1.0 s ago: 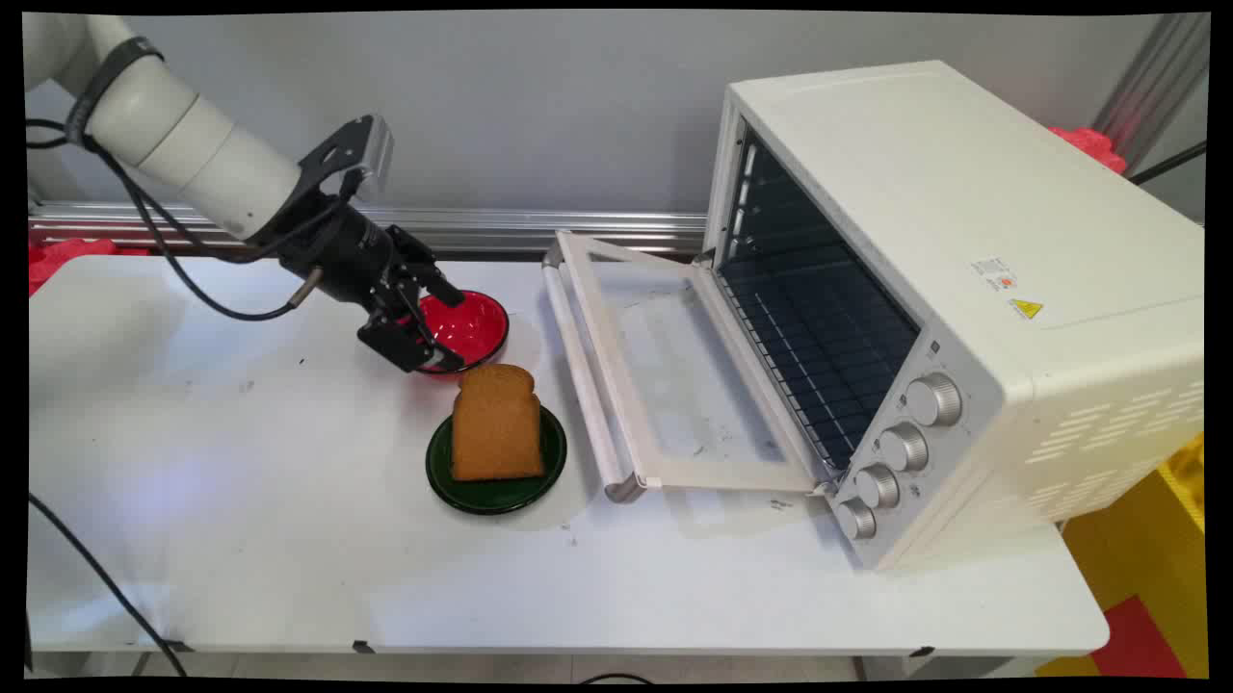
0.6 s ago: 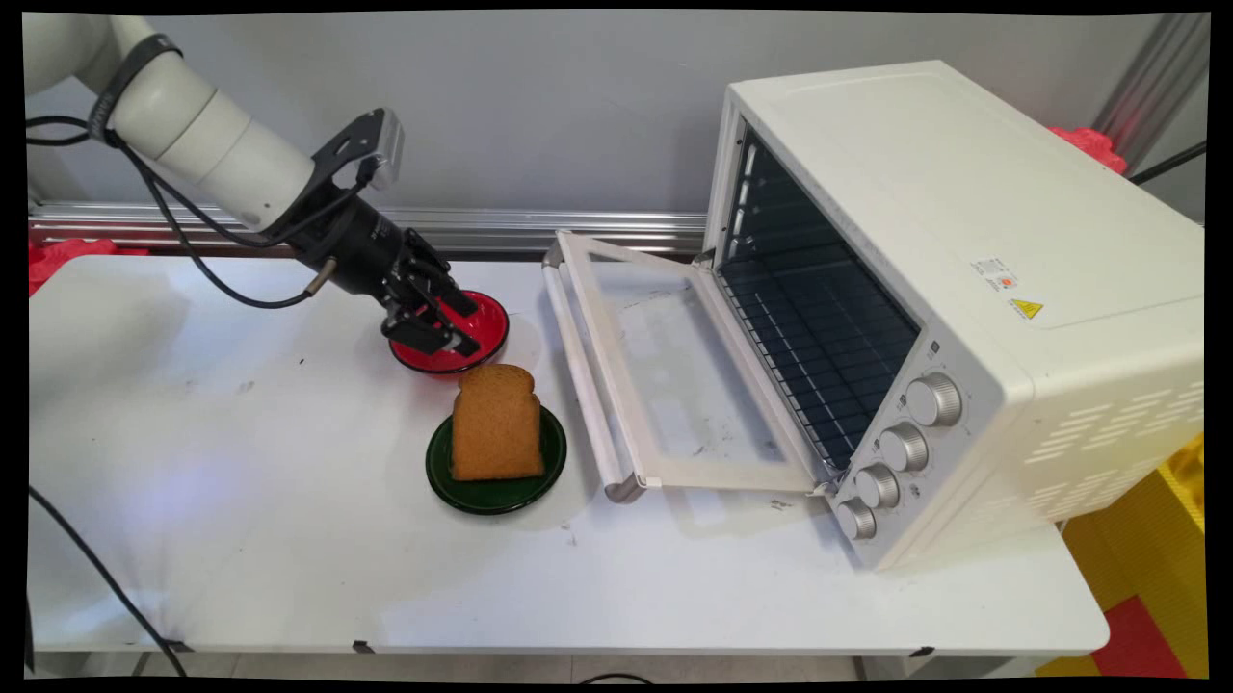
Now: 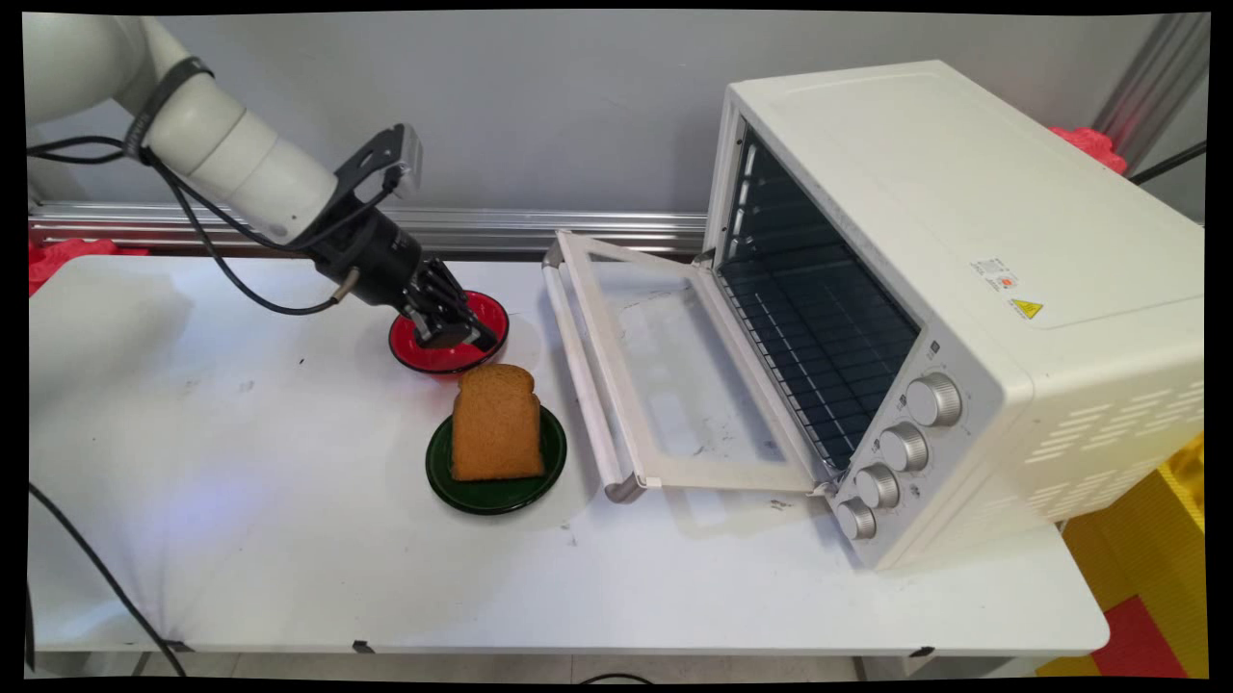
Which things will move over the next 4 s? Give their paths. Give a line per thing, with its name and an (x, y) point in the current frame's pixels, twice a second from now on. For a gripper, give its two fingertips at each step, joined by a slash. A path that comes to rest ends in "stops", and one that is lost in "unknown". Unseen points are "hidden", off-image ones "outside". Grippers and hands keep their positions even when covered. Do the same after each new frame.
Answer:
toaster oven glass door: (672, 372) (672, 372) (672, 372) (672, 372) (672, 372) (677, 363) (692, 347) (711, 330) (731, 314)
black robot gripper: (491, 346)/(491, 337) (512, 359)/(516, 351) (534, 366)/(537, 358) (552, 372)/(555, 365) (565, 377)/(569, 369) (581, 374)/(583, 366) (600, 350)/(602, 342) (632, 324)/(633, 315) (666, 298)/(666, 289)

